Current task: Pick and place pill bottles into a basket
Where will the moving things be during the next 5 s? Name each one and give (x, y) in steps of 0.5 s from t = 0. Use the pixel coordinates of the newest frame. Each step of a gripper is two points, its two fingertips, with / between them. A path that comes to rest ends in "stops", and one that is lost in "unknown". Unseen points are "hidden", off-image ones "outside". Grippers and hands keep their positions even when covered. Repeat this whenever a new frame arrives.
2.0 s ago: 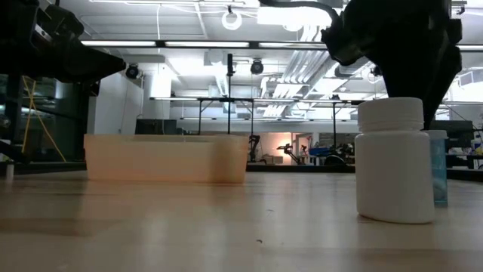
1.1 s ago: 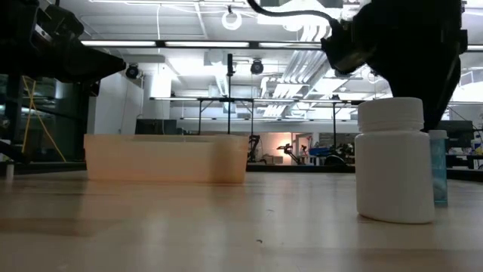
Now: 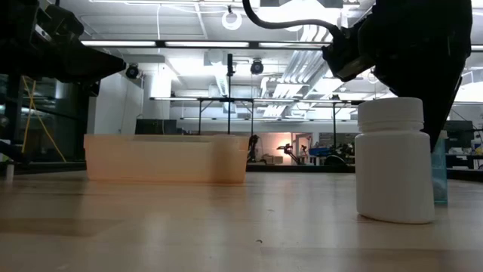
blue translucent pill bottle: (435, 167) (431, 167) (370, 145) (283, 104) (234, 81) (215, 85) (211, 108) (211, 127) (210, 129) (209, 139) (214, 150)
right gripper: (432, 152)/(426, 149) (430, 148)/(423, 146) (369, 130)/(370, 129) (282, 94)/(290, 94) (234, 74)/(243, 75) (215, 79)/(223, 81) (210, 102)/(218, 103) (210, 121)/(217, 121) (208, 126)/(216, 125) (206, 134)/(213, 132) (208, 141)/(216, 138)

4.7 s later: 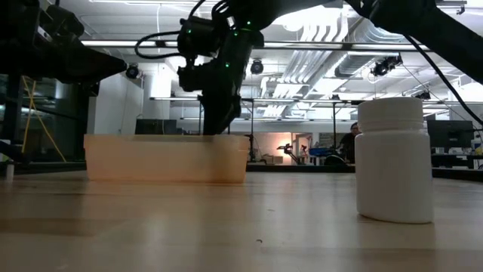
blue translucent pill bottle: (210, 146) (217, 153) (220, 156) stops
right gripper: (207, 141)/(214, 138) (209, 142)/(218, 138) (209, 120)/(219, 120) (219, 85)/(227, 89) (250, 70)/(256, 68) (211, 88)/(214, 81) (214, 24)/(211, 12) (351, 50)/(340, 37) (460, 72)/(442, 57) outside outside

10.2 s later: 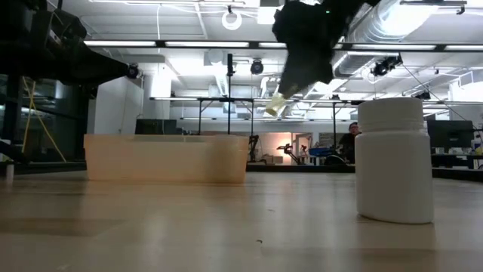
yellow translucent pill bottle: (281, 98) (241, 77) (226, 100) (212, 123) (217, 137) (222, 150) (224, 153) (224, 154) hidden hidden hidden
right gripper: (280, 93)/(288, 97) (241, 71)/(248, 77) (227, 94)/(233, 98) (213, 116)/(218, 119) (218, 130)/(223, 131) (221, 141)/(227, 141) (220, 144)/(228, 144) (219, 136)/(227, 137) (219, 117)/(224, 121) (207, 75)/(211, 83) (215, 20)/(221, 26)

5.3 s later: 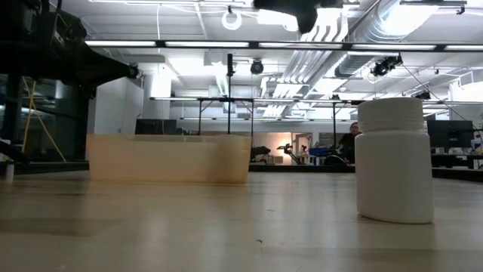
white pill bottle: (394, 160) (394, 160) (394, 160) (394, 160) (371, 151) (321, 126) (208, 65) (198, 75) (198, 119) (198, 138) (198, 150)
right gripper: (254, 3)/(263, 4) (343, 28)/(400, 0) (340, 91)/(421, 66) (358, 110)/(435, 117) (346, 113)/(397, 126) (307, 101)/(326, 110) (210, 52)/(202, 50) (200, 63)/(191, 62) (198, 107)/(190, 107) (198, 125)/(189, 126) (197, 128)/(189, 126)

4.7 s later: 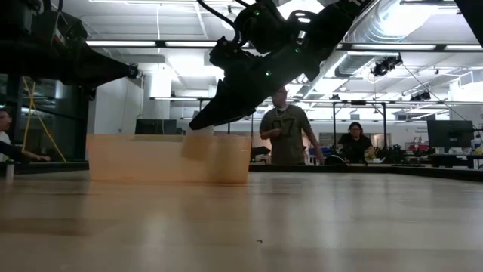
white pill bottle: (198, 138) (198, 157) stops
right gripper: (198, 125)/(189, 126) (197, 129)/(189, 125) (209, 64)/(206, 57) (321, 82)/(314, 76) (374, 70)/(361, 61) (375, 71)/(371, 61) (375, 76)/(370, 71) (375, 79)/(370, 77) (374, 80)/(369, 79) (374, 75)/(369, 73) (374, 74)/(370, 72)

